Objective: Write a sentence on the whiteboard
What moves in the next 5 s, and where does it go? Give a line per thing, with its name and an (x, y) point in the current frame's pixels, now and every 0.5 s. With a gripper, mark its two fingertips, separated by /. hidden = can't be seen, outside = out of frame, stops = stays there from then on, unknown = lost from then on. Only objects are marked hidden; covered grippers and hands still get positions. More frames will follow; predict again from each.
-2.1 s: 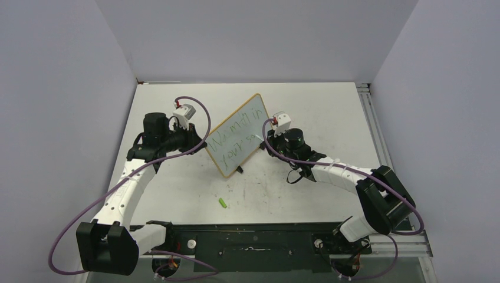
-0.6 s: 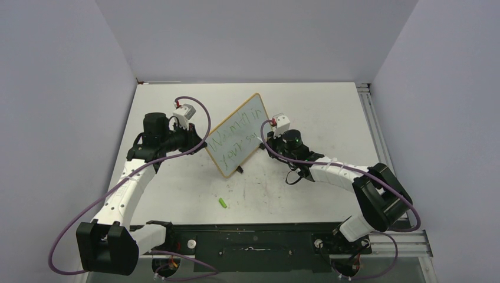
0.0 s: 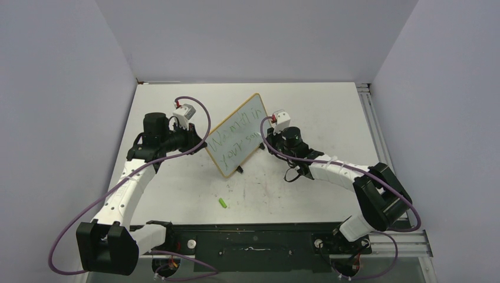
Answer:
robot's right gripper: (265, 140)/(267, 139) (264, 137)/(267, 136) (266, 142)/(269, 141) (268, 140)/(271, 139) (264, 129)/(267, 128) (264, 132)/(267, 131) (266, 140)/(269, 139) (270, 143)/(273, 142) stops

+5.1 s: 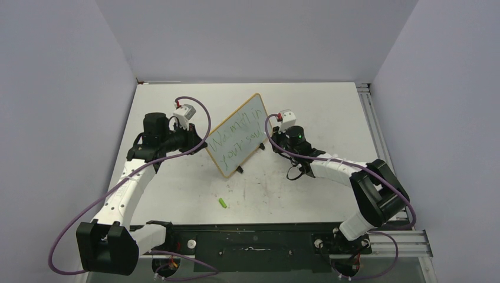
white marker pen: (273, 139) (278, 135) (284, 135) (281, 137) (277, 150) (279, 153) (279, 153) (279, 153) (278, 155) (275, 152) (268, 143)
green marker cap: (223, 203) (223, 203) (223, 203) (223, 203) (223, 203) hidden hidden hidden hidden hidden (235, 143)
robot's left gripper: (205, 143)/(206, 144) (205, 143)/(206, 144) (196, 142)/(210, 148) (183, 144)/(201, 149) (214, 186)/(228, 185) (219, 198)/(231, 195) (216, 204)/(227, 201) (224, 200)/(230, 199) (225, 200)/(228, 199) (229, 192)/(232, 191) (233, 139)/(235, 137)
robot's right gripper: (271, 139)/(274, 138) (274, 137)/(277, 136) (284, 132)/(287, 132) (279, 137)/(282, 136) (276, 151)/(279, 149) (278, 153)/(280, 152) (277, 154)/(280, 153) (277, 154)/(280, 153) (276, 155)/(279, 154) (274, 152)/(277, 151) (269, 143)/(271, 142)

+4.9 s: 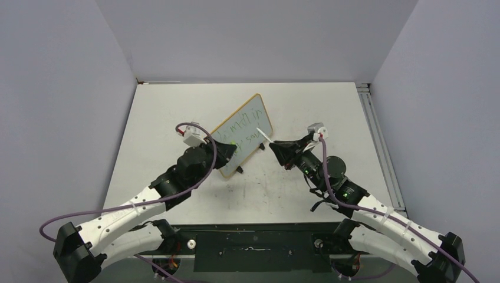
white marker pen: (271, 141) (249, 157) (250, 148) (251, 145) (252, 143) (252, 142) stops
green marker cap: (236, 147) (231, 116) (233, 118) (234, 119) stops
robot's left gripper: (232, 146)/(235, 145) (230, 116)/(231, 114) (232, 118)/(232, 116) (233, 119)/(234, 117) stops
robot's right gripper: (270, 143)/(273, 142) (250, 159)/(253, 157) (250, 152)/(253, 150) (251, 148)/(254, 147) (252, 147)/(256, 145) (251, 147)/(255, 145) (252, 146)/(256, 144) (253, 146)/(256, 144) (252, 146)/(256, 144) (251, 147)/(255, 145) (249, 143)/(253, 142)

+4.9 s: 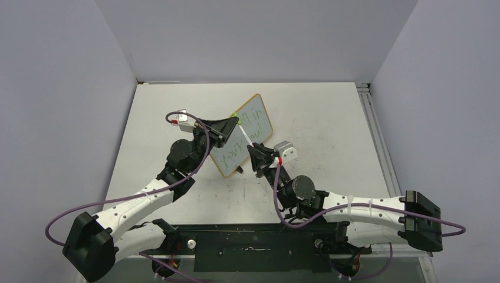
white marker pen: (248, 141) (251, 140) (249, 139) (250, 137) (257, 131) (269, 124) (276, 121) (271, 130) stops
green marker cap: (237, 119) (241, 123) (240, 121) (240, 119) (249, 112) (262, 105) (261, 104) (251, 116) (248, 120) stops
robot's left gripper: (237, 119)/(237, 117) (240, 123)/(241, 121) (239, 122)/(240, 120) (238, 122)/(239, 120) (245, 128)/(245, 127) (240, 126)/(245, 122) (243, 120)/(252, 125) (246, 118)/(256, 125) (246, 116)/(250, 118) stops
robot's right gripper: (249, 144)/(253, 142) (250, 139)/(254, 138) (248, 138)/(252, 136) (247, 137)/(251, 135) (250, 132)/(254, 130) (266, 127)/(270, 126) (283, 114)/(286, 112) (268, 131)/(269, 129) stops

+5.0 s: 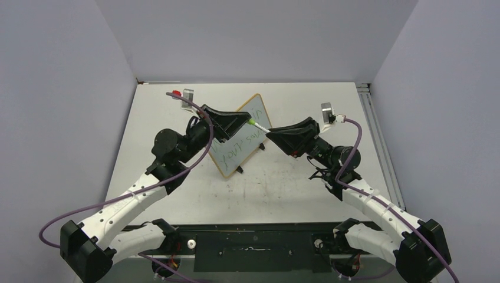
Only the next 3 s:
white marker pen: (270, 132) (275, 130) (292, 138) (294, 157) (294, 166) stops
green marker cap: (249, 120) (256, 115) (283, 123) (288, 143) (289, 152) stops
robot's left gripper: (250, 114)/(251, 115) (247, 118)/(252, 122) (196, 102)/(216, 104) (150, 129)/(173, 123) (145, 130)/(170, 124) (139, 131)/(166, 125) (139, 138)/(166, 132)
robot's right gripper: (267, 133)/(268, 130) (269, 131)/(270, 129) (292, 140)/(295, 140) (294, 159)/(297, 159) (290, 159)/(303, 161) (294, 133)/(317, 135) (303, 127)/(328, 126)

